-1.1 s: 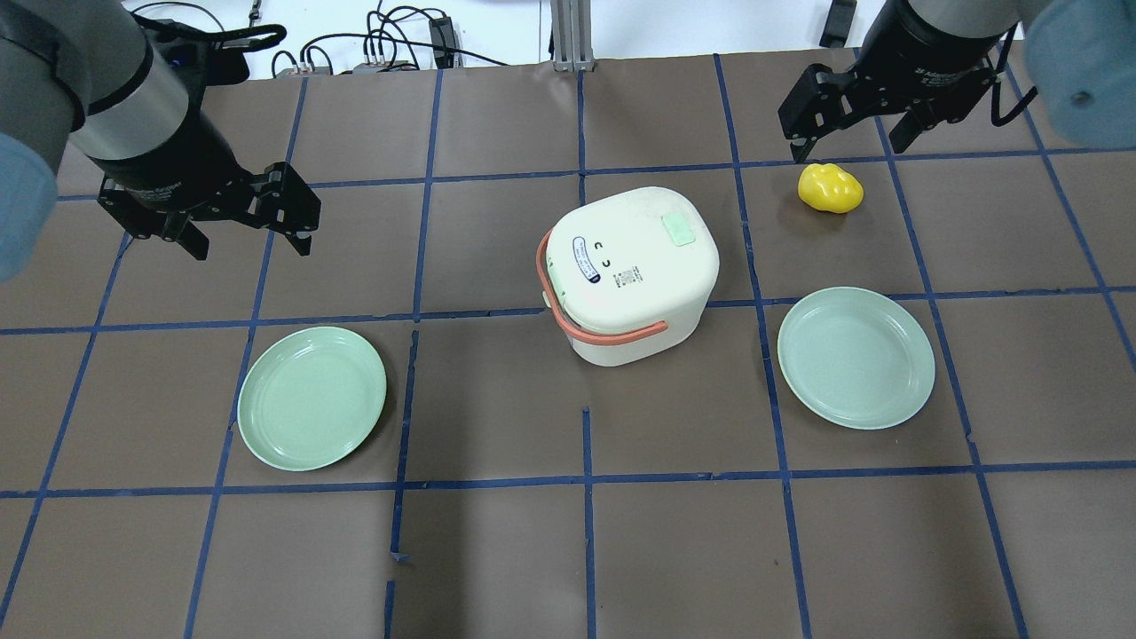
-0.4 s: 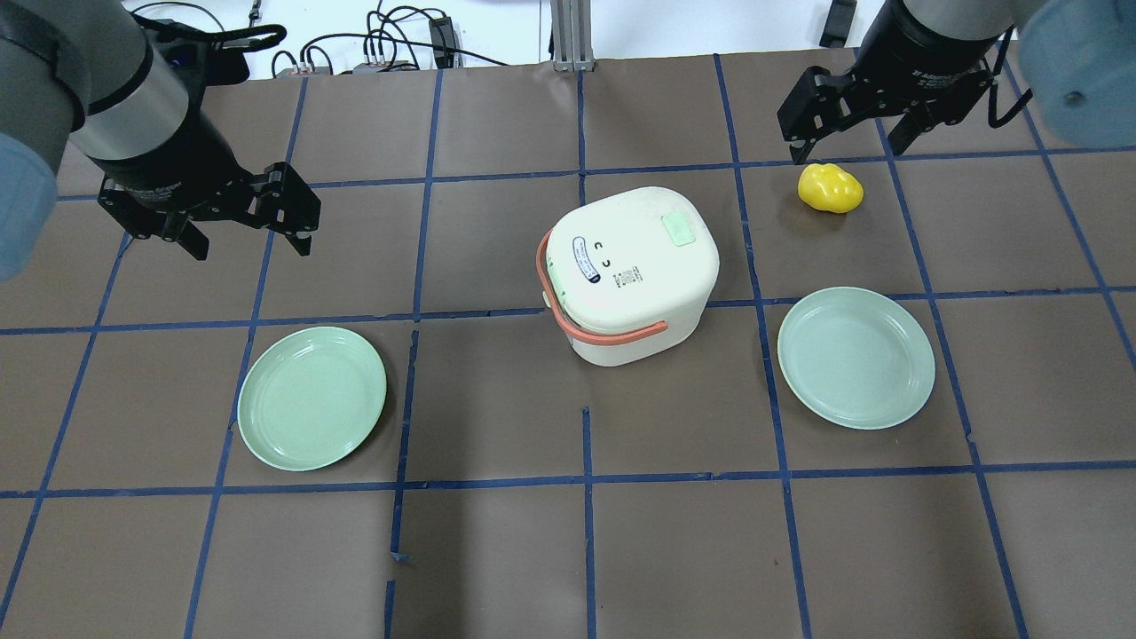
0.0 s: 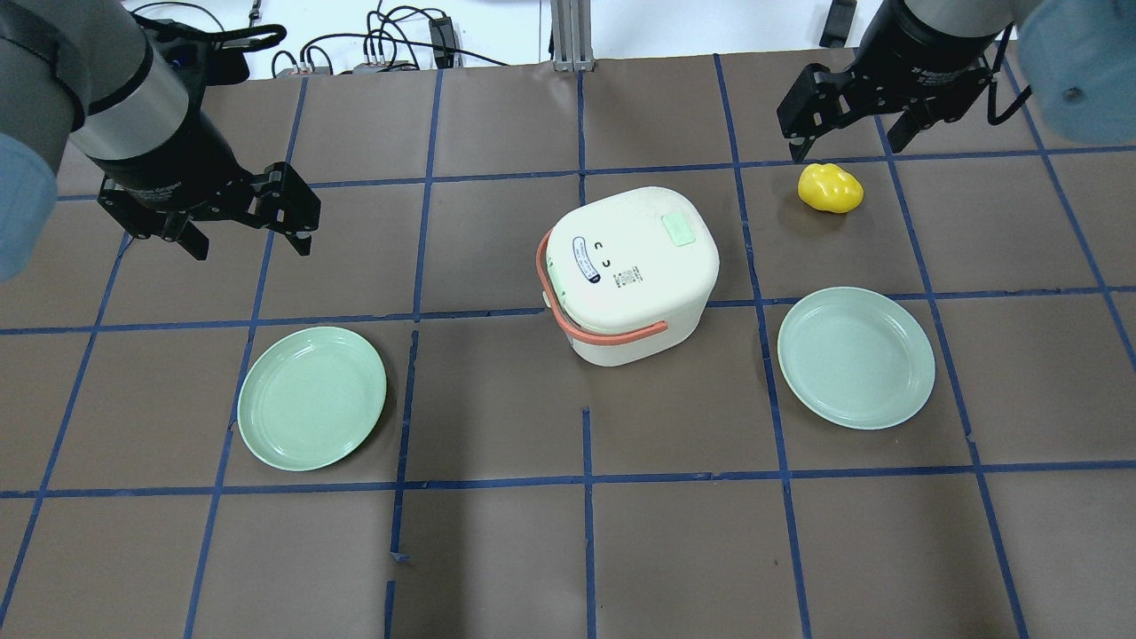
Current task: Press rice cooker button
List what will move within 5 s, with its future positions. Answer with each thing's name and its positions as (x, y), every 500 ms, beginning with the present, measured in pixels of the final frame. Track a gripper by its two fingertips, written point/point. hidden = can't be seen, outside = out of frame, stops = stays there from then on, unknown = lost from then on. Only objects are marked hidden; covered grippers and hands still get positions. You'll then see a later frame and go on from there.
robot's right gripper: (799, 153)/(890, 144) (798, 145)/(890, 137) (796, 149)/(874, 145) (784, 201)/(793, 201) (748, 216)/(748, 216) (708, 209)/(709, 209) (690, 207)/(690, 207) (687, 212)/(688, 212) (681, 212)/(681, 212) stops

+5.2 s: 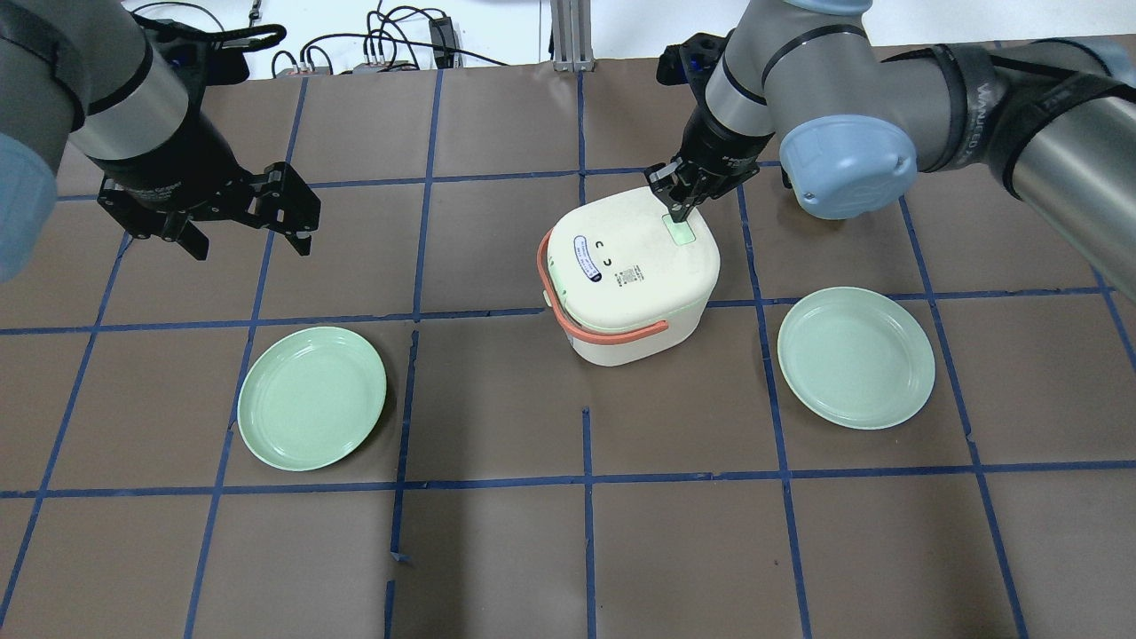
robot's right gripper: (678, 214)/(678, 214) (677, 213)/(677, 213) (678, 201)/(684, 200) (687, 174)/(739, 164) (758, 122)/(843, 110) (802, 114)/(892, 105) (803, 112)/(893, 108) (801, 114)/(891, 112) (799, 113)/(890, 110) (798, 124)/(890, 120) (797, 153)/(889, 149)

